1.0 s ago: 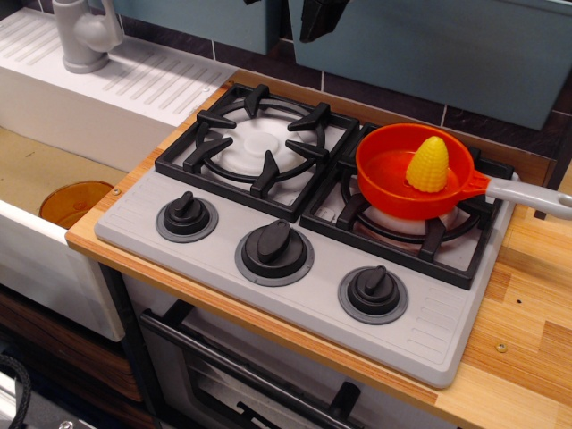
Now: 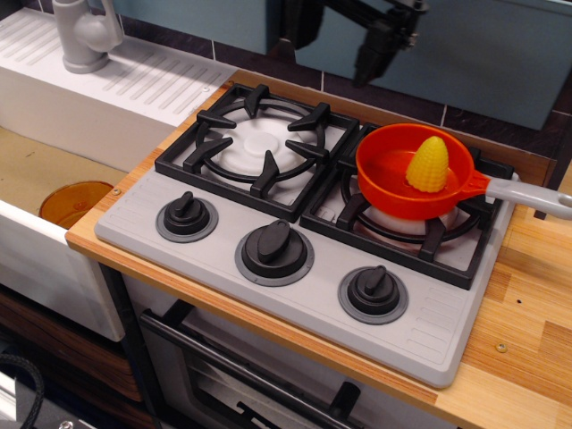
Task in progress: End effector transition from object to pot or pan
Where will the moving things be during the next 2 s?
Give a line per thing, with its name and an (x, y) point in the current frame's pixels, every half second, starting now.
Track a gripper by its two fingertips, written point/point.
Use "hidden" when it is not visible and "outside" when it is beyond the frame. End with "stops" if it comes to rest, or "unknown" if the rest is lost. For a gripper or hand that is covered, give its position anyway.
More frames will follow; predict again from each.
black robot gripper: (299, 47)/(358, 85) (310, 82)/(367, 119) (324, 118)/(380, 148) (324, 137)/(381, 168) (324, 148)/(382, 180)

